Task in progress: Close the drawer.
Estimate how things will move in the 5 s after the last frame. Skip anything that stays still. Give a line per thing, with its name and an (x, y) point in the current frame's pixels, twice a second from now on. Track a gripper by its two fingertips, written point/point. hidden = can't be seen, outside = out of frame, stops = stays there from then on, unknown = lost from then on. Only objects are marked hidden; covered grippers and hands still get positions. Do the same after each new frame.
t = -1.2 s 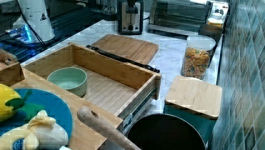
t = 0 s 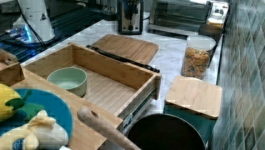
wooden drawer with black handle: (94, 82) (94, 82) (94, 82) (94, 82) (94, 82) (86, 88) (78, 94) (70, 100) (55, 111) (44, 119) (44, 119)
black robot gripper: (130, 21)/(131, 20) (131, 34)/(133, 32) (132, 46)/(134, 45) (130, 55)/(132, 54) (126, 61)/(128, 60) (117, 66)/(119, 64) (109, 70)/(111, 69) (100, 75)/(102, 73) (85, 85)/(88, 84) (76, 92)/(78, 91) (76, 93)/(78, 91)

